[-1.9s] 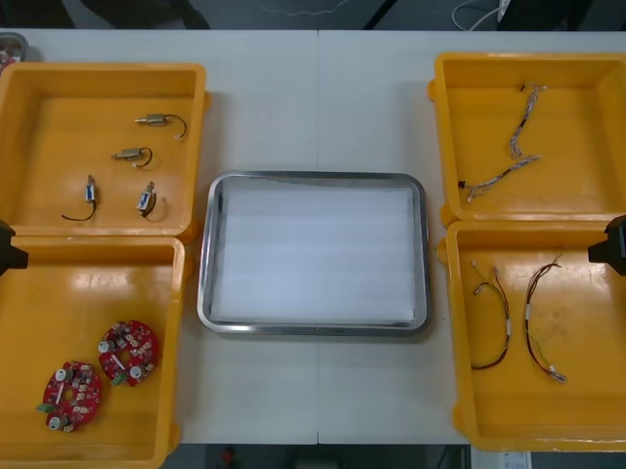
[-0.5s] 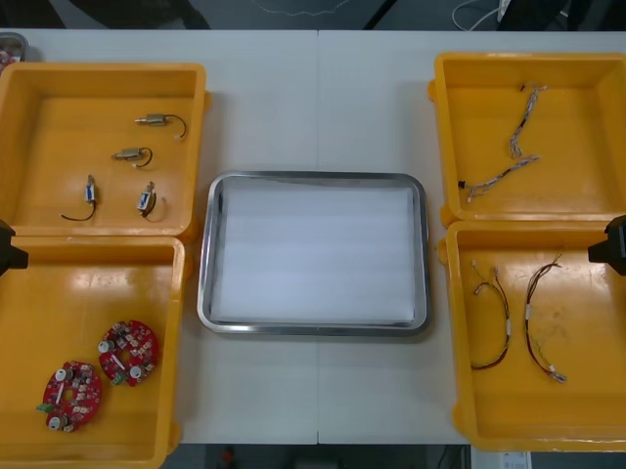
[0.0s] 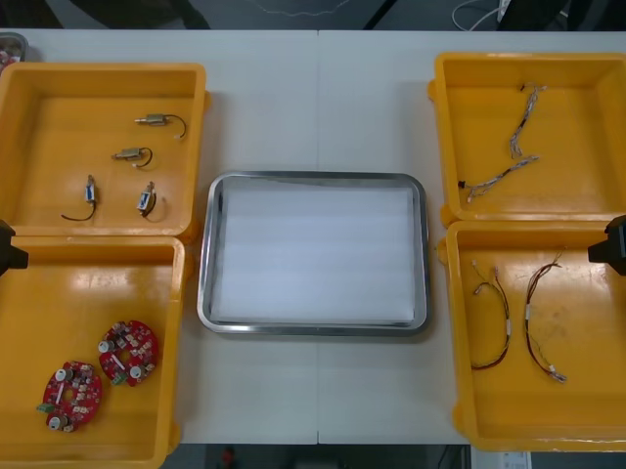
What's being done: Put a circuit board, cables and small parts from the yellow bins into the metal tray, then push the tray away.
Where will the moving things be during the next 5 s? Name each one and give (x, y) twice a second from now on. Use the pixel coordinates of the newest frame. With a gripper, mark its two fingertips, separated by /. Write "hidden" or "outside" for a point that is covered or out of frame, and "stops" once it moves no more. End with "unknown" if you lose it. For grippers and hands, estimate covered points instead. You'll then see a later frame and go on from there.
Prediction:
robot's left gripper: (26, 261)/outside (26, 261)/outside (26, 261)/outside (26, 261)/outside (34, 269)/outside (45, 287)/(8, 289) (44, 314)/(10, 309) (55, 333)/(23, 328) (67, 354)/(38, 352) (72, 363)/(44, 361) (75, 370)/(47, 369)
robot's right gripper: (593, 255)/outside (593, 255)/outside (593, 255)/outside (593, 255)/outside (593, 257)/outside (590, 280)/outside (574, 328)/(612, 333) (551, 321)/(586, 326) (532, 323)/(564, 328) (524, 328)/(555, 333) (518, 329)/(549, 333)

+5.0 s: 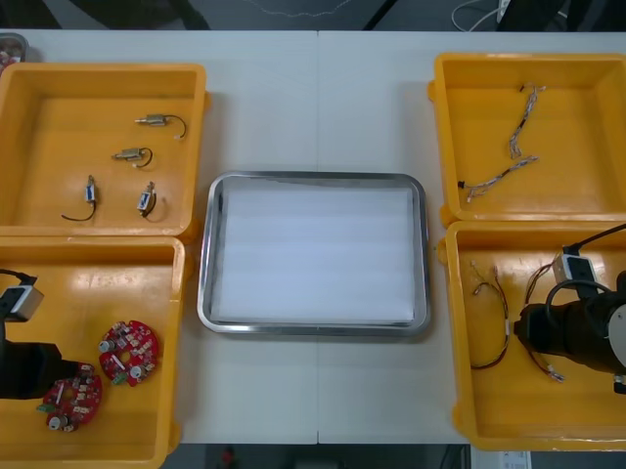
round red circuit board: (72, 397) (72, 397) (62, 397) (51, 397) (39, 388) (31, 348) (49, 310) (97, 286) (188, 282) (233, 285) (252, 286)
red, black and yellow cable: (539, 319) (545, 322) (565, 313) (586, 304) (604, 294) (609, 279) (608, 269) (604, 267) (599, 268) (598, 269) (588, 267)
robot's left gripper: (75, 370)/(47, 369) (77, 374)/(49, 373) (76, 375)/(64, 374) (75, 375)/(66, 375) (45, 370)/(35, 370) (37, 326)/(28, 324) (59, 286)/(50, 283) (111, 269)/(103, 262) (207, 260)/(198, 256) (267, 267)/(258, 262) (264, 272)/(256, 267)
robot's right gripper: (518, 329)/(549, 333) (533, 331)/(534, 331) (536, 336)/(537, 336) (586, 340)/(586, 340) (599, 301)/(600, 301) (613, 297)/(613, 297) (616, 284)/(616, 284) (613, 281)/(613, 281) (606, 284)/(606, 284) stops

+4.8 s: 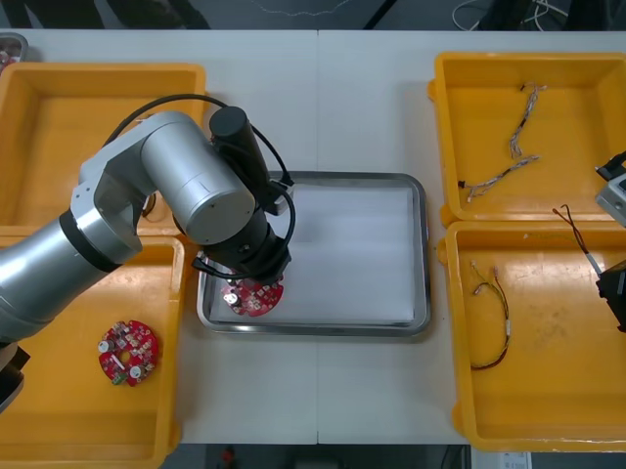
red, black and yellow cable: (598, 269) (573, 265) (549, 260) (529, 257) hidden hidden hidden hidden (335, 284) stops
small solenoid with black wire: hidden hidden hidden (87, 197) (87, 197) (87, 197) (87, 197) (87, 197) (87, 197) (86, 197) (98, 192)
robot's left gripper: (266, 272)/(258, 267) (274, 273)/(248, 260) (257, 250)/(229, 238) (212, 186)/(180, 182) (152, 154)/(119, 159) (94, 162)/(61, 167) (92, 168)/(62, 174) (106, 190)/(77, 194) (109, 193)/(81, 198) (106, 197)/(90, 199) (101, 195)/(92, 196)
robot's right gripper: (606, 283)/(606, 283) (605, 283)/(606, 283) (591, 280)/(591, 280) (522, 262)/(522, 262) (442, 263)/(443, 262) (369, 266)/(369, 266) (354, 272)/(354, 271) (354, 288)/(354, 288) (355, 292)/(356, 278) (356, 293)/(358, 261) (397, 258)/(407, 227)

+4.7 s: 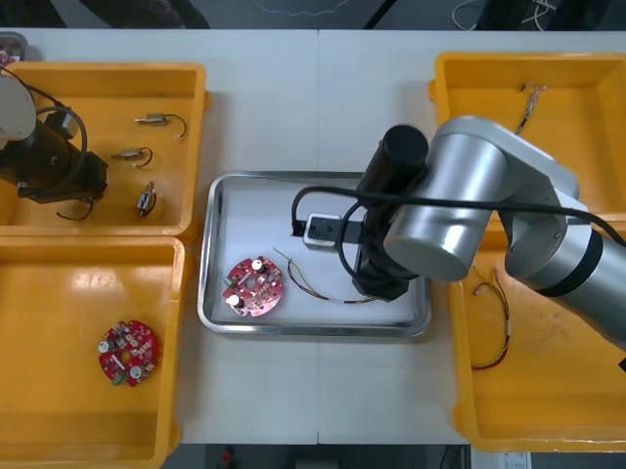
small solenoid with black wire: (85, 196) (107, 189) (129, 181) (187, 189) (229, 210) (237, 221) stops
robot's left gripper: (103, 197)/(94, 199) (96, 185)/(86, 187) (128, 182)/(118, 181) (210, 183)/(199, 182) (244, 217)/(234, 214) (263, 225)/(235, 218) (257, 196)/(226, 191) (204, 123)/(171, 129) (138, 131)/(106, 143) (135, 127)/(107, 147) (133, 133)/(114, 156)
robot's right gripper: (364, 281)/(370, 249) (402, 230)/(415, 198) (441, 175)/(464, 145) (521, 168)/(555, 147) (546, 169)/(584, 161) (578, 177)/(618, 173) (578, 168)/(617, 169) (576, 139)/(614, 147) (545, 108)/(578, 118) (525, 110)/(552, 125) (515, 121)/(540, 136)

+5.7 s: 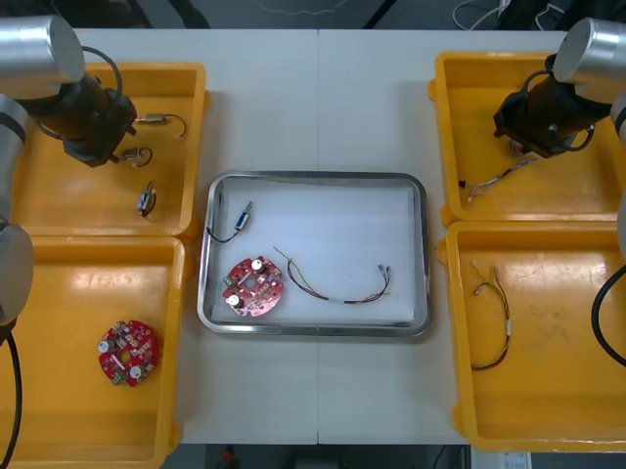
small solenoid with black wire: (133, 155) (132, 155) (134, 153) (132, 152) (106, 135) (96, 124) (119, 126) (130, 136) (132, 150) stops
white and black twisted cable: (525, 120) (521, 123) (529, 126) (550, 115) (543, 77) (502, 75) (425, 136) (379, 181) (353, 215) (345, 222) (344, 225)
robot's left gripper: (138, 138)/(122, 161) (149, 145)/(132, 166) (145, 154)/(140, 160) (144, 153)/(139, 160) (115, 142)/(109, 149) (99, 130)/(91, 136) (140, 125)/(130, 130) (148, 137)/(138, 140) (148, 152)/(138, 155) stops
robot's right gripper: (498, 136)/(522, 150) (509, 146)/(509, 146) (518, 148)/(518, 149) (551, 125)/(551, 125) (571, 83)/(571, 84) (521, 72)/(522, 72) (431, 139)/(432, 139) (401, 198)/(401, 198) (367, 211)/(368, 210) (374, 217)/(374, 217) (373, 236)/(376, 219)

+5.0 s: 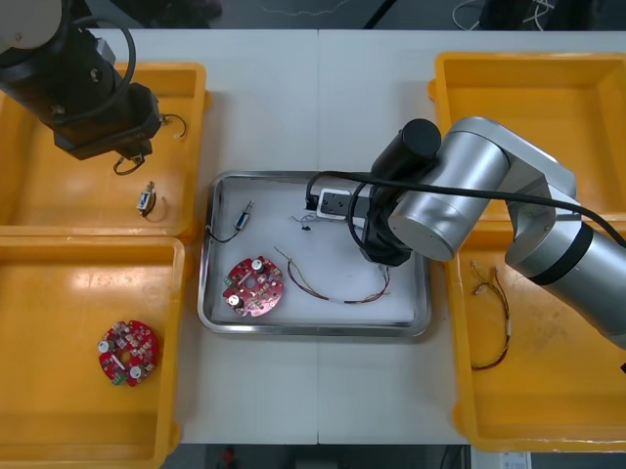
small solenoid with black wire: (134, 152) (134, 152) (147, 160) (200, 190) (239, 210) (269, 226) (272, 228) (283, 233) stops
robot's left gripper: (149, 153)/(140, 157) (149, 153)/(140, 157) (156, 156)/(146, 159) (212, 192)/(203, 193) (273, 214)/(263, 215) (284, 230)/(275, 230) (286, 229)/(260, 229) (279, 213)/(247, 214) (260, 163)/(226, 169) (185, 160)/(151, 168) (103, 190)/(68, 197)
robot's right gripper: (373, 236)/(376, 219) (383, 249)/(388, 218) (392, 221)/(403, 189) (427, 158)/(452, 130) (492, 168)/(526, 152) (581, 198)/(620, 193) (600, 237)/outside (598, 240)/outside (596, 243)/outside (551, 253)/(586, 244) (469, 275)/(496, 254)

